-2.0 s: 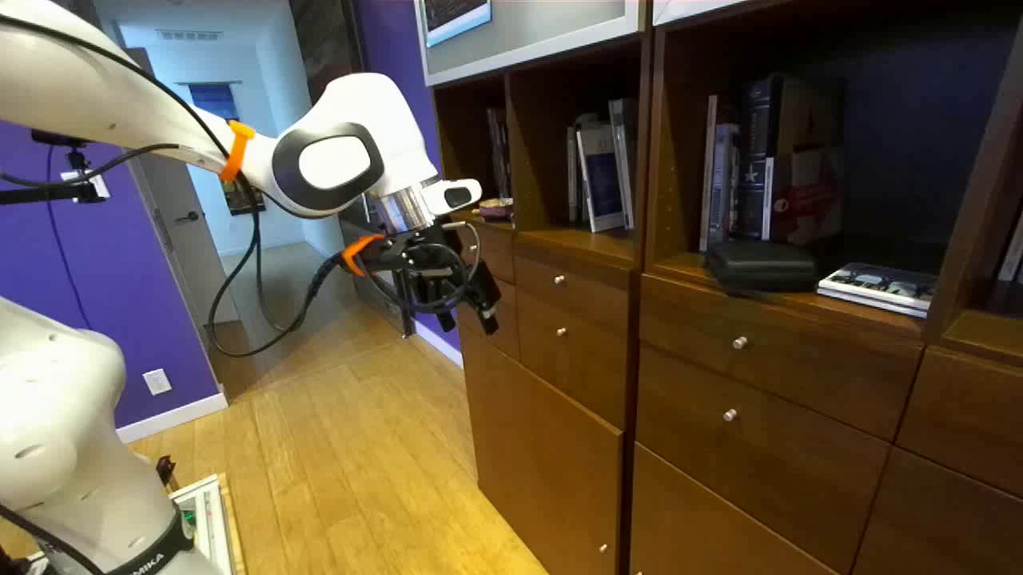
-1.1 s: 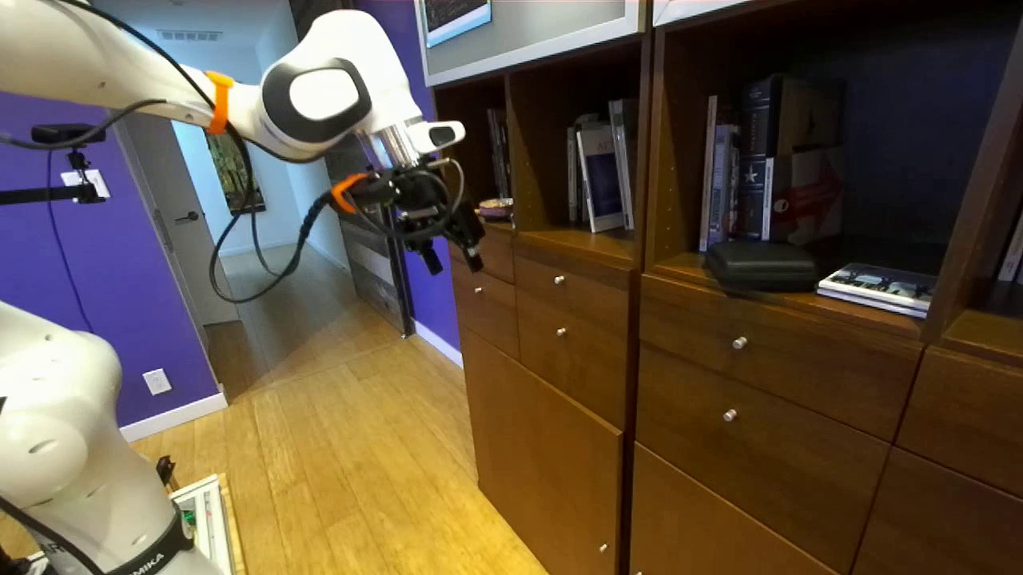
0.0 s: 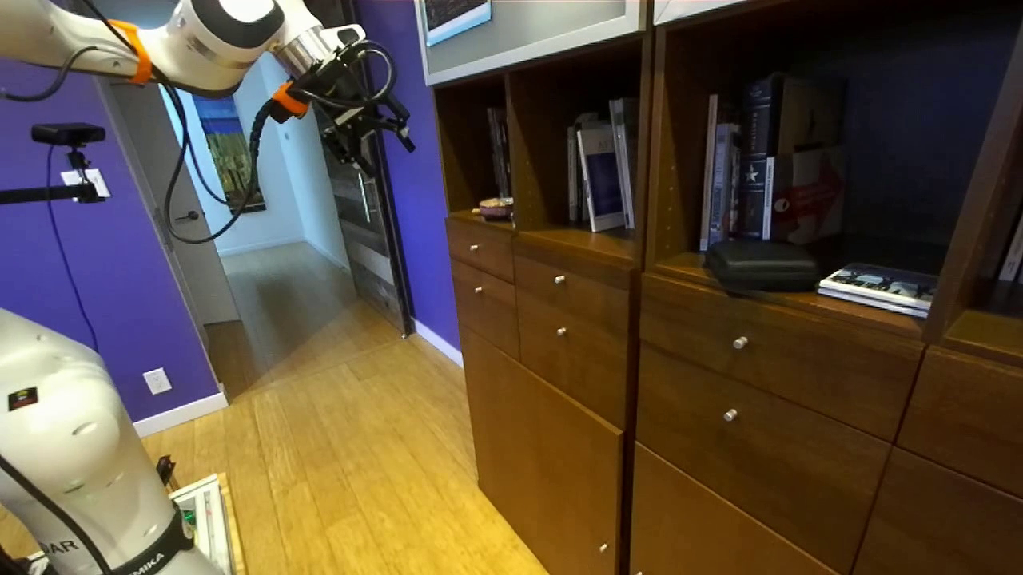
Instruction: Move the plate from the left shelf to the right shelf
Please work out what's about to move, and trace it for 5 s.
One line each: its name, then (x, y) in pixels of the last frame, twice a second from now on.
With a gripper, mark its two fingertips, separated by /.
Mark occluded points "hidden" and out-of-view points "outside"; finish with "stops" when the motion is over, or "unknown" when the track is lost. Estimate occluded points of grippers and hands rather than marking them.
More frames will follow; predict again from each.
gripper: (413, 150)/(378, 174) (436, 152)/(401, 178) (459, 153)/(431, 180) (467, 151)/(443, 180) (471, 162)/(450, 189) (483, 185)/(463, 210) (489, 191)/(471, 215) (492, 203)/(472, 224) (493, 209)/(474, 226) (492, 213)/(484, 221) (490, 214)/(486, 218)

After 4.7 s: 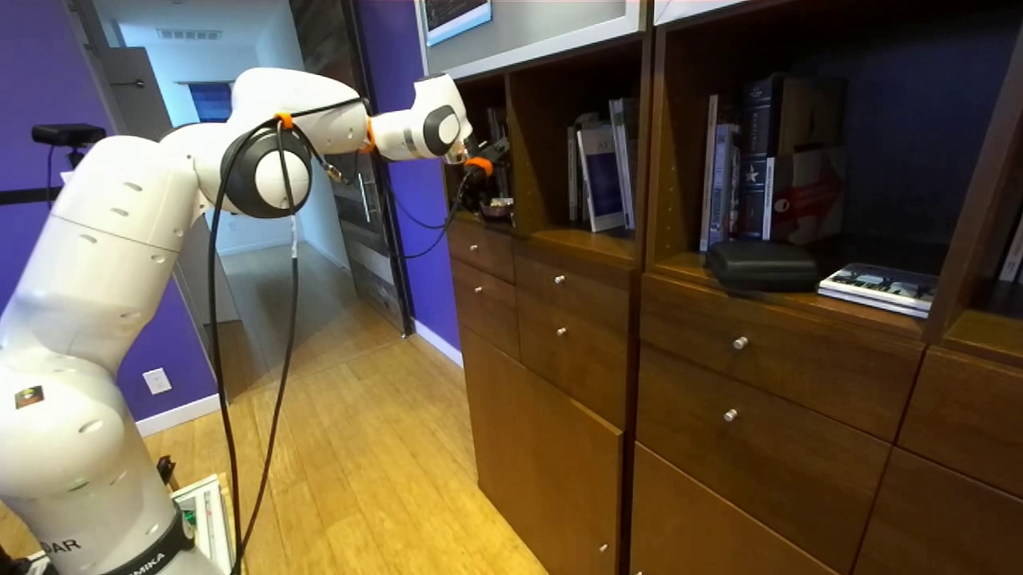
small purple patterned bowl-shaped plate: (499, 206) (498, 202) (496, 199) (489, 192) (469, 186) (460, 199) (478, 220) (501, 229) (518, 232) (544, 231) (572, 223)
gripper: (492, 214)/(485, 220) (489, 215)/(486, 218) (489, 212)/(485, 216) (481, 199)/(478, 202) (454, 188)/(450, 192) (441, 202)/(436, 205) (455, 225)/(449, 228) (488, 235)/(481, 239) (491, 239)/(485, 243) (527, 234)/(521, 238) (557, 224)/(551, 228)

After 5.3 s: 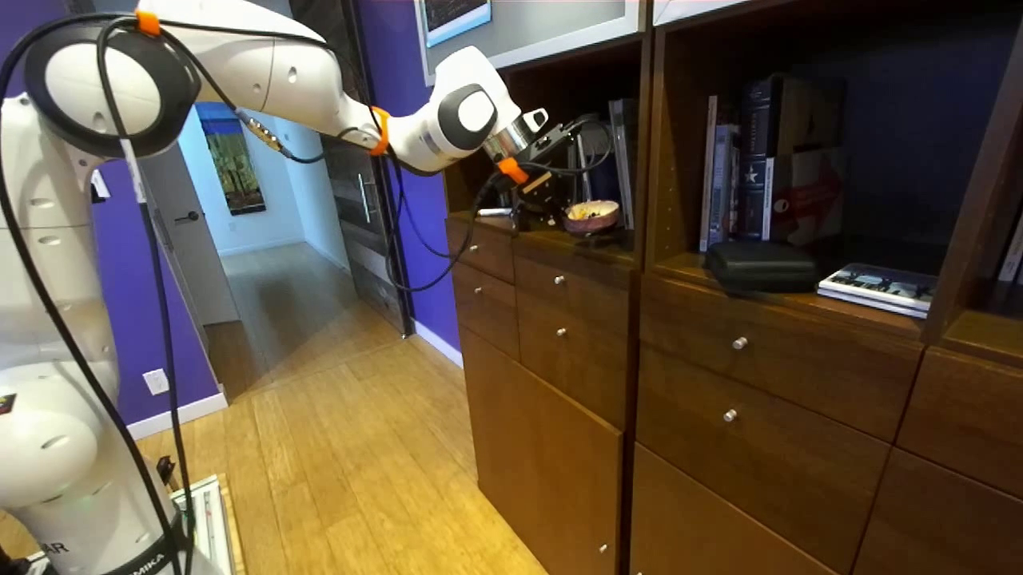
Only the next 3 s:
small purple patterned bowl-shaped plate: (591, 217) (600, 222) (609, 227) stops
gripper: (572, 225)/(566, 229) (590, 226)/(585, 230) (597, 231)/(591, 235) (606, 215)/(586, 230) (606, 202)/(570, 227) (593, 193)/(555, 217) (548, 211)/(508, 224)

